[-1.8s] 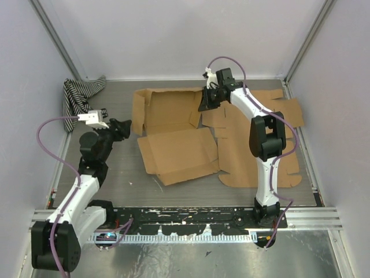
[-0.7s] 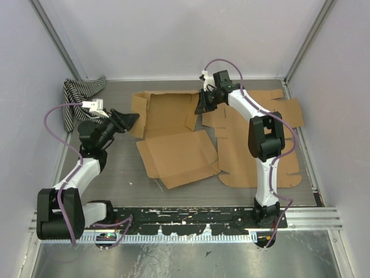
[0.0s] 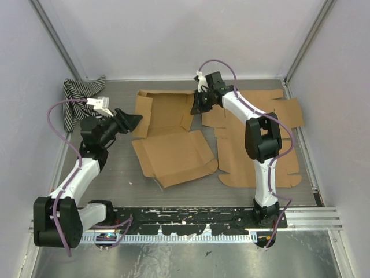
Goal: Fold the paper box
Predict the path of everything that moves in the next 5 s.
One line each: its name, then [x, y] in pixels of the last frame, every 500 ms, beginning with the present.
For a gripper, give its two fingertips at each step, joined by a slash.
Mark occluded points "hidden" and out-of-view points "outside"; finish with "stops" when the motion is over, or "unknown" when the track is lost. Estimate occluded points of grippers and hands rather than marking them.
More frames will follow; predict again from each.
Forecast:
brown cardboard box: [171, 138] [167, 141] [161, 146] [157, 150] [154, 152] [155, 151] [159, 150] [160, 147] [164, 144] [164, 144] [162, 146]
robot's left gripper: [135, 115]/[141, 115] [133, 117]/[141, 116] [125, 125]/[131, 123] [121, 128]/[121, 128] [119, 128]/[119, 128] [120, 129]/[120, 129] [124, 128]/[124, 128] [125, 128]/[125, 128] [125, 125]/[125, 125] [125, 129]/[125, 129] [117, 127]/[127, 127]
robot's right gripper: [191, 114]/[192, 114] [188, 115]/[189, 115] [185, 119]/[186, 119] [181, 124]/[182, 124] [181, 124]/[182, 124] [180, 129]/[185, 128] [179, 125]/[181, 124] [177, 124]/[181, 123] [181, 113]/[181, 113] [182, 122]/[182, 122] [179, 122]/[188, 121]

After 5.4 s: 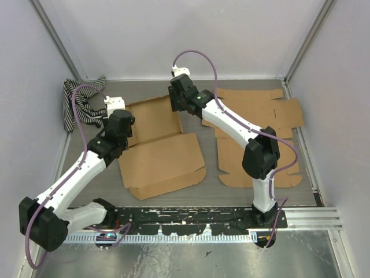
brown cardboard box: [160, 148] [159, 145] [157, 146] [154, 151] [153, 152] [151, 151] [163, 115] [140, 149] [134, 159] stops
robot's left gripper: [113, 127]/[124, 125] [117, 130]/[127, 128] [120, 131]/[130, 130] [122, 131]/[131, 130] [117, 132]/[126, 130] [118, 134]/[127, 133] [122, 136]/[132, 135] [124, 136]/[133, 135] [122, 134]/[131, 132] [116, 138]/[125, 136] [117, 140]/[126, 138]
robot's right gripper: [176, 105]/[186, 102] [179, 116]/[187, 114] [182, 137]/[188, 135] [168, 108]/[177, 104] [168, 114]/[178, 108] [170, 114]/[175, 110] [204, 111]/[205, 111] [175, 141]/[182, 140] [160, 116]/[169, 109] [150, 127]/[154, 119] [143, 127]/[147, 115]

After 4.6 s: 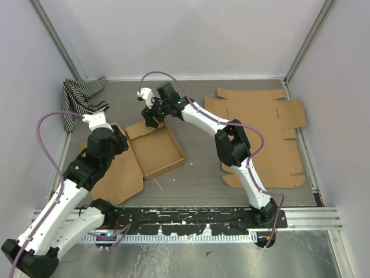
brown cardboard box: [133, 159] [130, 159] [133, 154] [145, 142] [151, 137] [150, 138] [152, 136] [158, 132] stops
robot's left gripper: [117, 139]/[125, 137] [117, 140]/[125, 138] [120, 141]/[128, 139] [126, 141]/[135, 139] [120, 136]/[129, 133] [118, 149]/[126, 145] [122, 157]/[130, 154] [127, 149]/[133, 147] [117, 135]/[126, 131] [113, 127]/[119, 121] [117, 123]/[123, 118]
robot's right gripper: [146, 125]/[151, 115] [144, 131]/[148, 119] [161, 124]/[161, 124] [190, 133]/[190, 133] [179, 153]/[184, 152] [177, 140]/[183, 139] [185, 140]/[185, 140] [186, 141]/[189, 141] [192, 120]/[203, 120] [192, 103]/[204, 104] [187, 112]/[196, 112]

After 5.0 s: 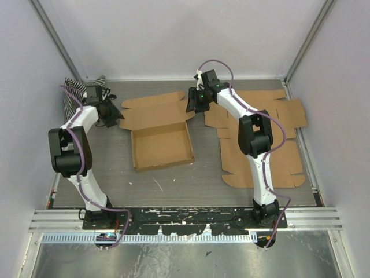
brown cardboard box: [160, 130] [161, 130] [162, 130] [164, 129] [166, 123] [168, 118] [166, 115] [163, 112] [161, 115] [163, 121] [166, 126]
robot's left gripper: [117, 123]/[123, 118] [121, 120]/[126, 116] [127, 116]/[130, 114] [130, 114]/[130, 114] [132, 105]/[132, 105] [135, 102]/[135, 102] [134, 100]/[134, 100] [124, 98]/[134, 98] [110, 84]/[126, 83] [113, 100]/[128, 100] [114, 102]/[128, 102]
robot's right gripper: [187, 112]/[195, 112] [188, 111]/[191, 111] [188, 111]/[190, 111] [188, 110]/[193, 110] [194, 105]/[202, 105] [197, 101]/[203, 101] [197, 92]/[199, 92] [201, 97]/[201, 97] [189, 93]/[189, 93] [195, 96]/[195, 96] [195, 100]/[195, 100]

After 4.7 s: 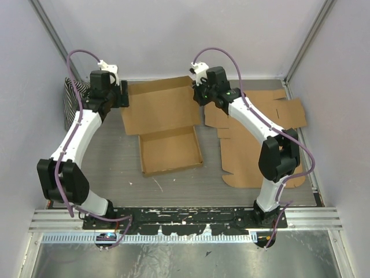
brown cardboard box: [165, 125] [166, 128] [168, 128] [170, 123] [169, 120] [164, 117] [165, 120] [164, 119] [163, 115] [165, 121] [165, 128]
robot's left gripper: [111, 99]/[127, 99] [121, 103]/[131, 103] [131, 103]/[131, 103] [134, 101]/[134, 101] [134, 95]/[134, 95] [134, 90]/[134, 90] [134, 96]/[134, 96] [132, 97]/[132, 97] [131, 89]/[131, 89] [133, 97]/[133, 97] [132, 110]/[136, 109]
robot's right gripper: [195, 98]/[195, 98] [195, 100]/[195, 100] [195, 100]/[196, 99] [193, 98]/[196, 96] [196, 99]/[196, 99] [189, 103]/[194, 101] [194, 101]/[195, 101] [192, 105]/[192, 105] [191, 96]/[191, 96] [191, 102]/[192, 102] [184, 119]/[196, 117]

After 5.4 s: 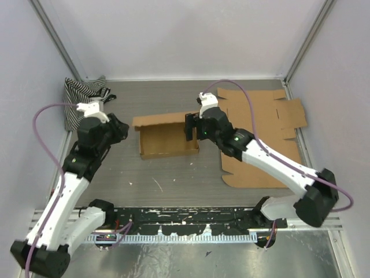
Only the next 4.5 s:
brown cardboard box: [168, 135] [167, 135] [166, 133] [166, 132] [166, 130] stops
robot's left gripper: [119, 127]/[127, 125] [126, 135]/[137, 131] [136, 144]/[146, 140] [137, 135]/[148, 132] [122, 133]/[139, 127] [131, 142]/[145, 138] [135, 146]/[149, 143] stops
robot's right gripper: [185, 129]/[203, 125] [185, 135]/[204, 129] [188, 138]/[202, 136] [182, 129]/[195, 128] [191, 118]/[209, 118] [183, 143]/[198, 141] [185, 144]/[199, 143] [186, 149]/[197, 147] stops

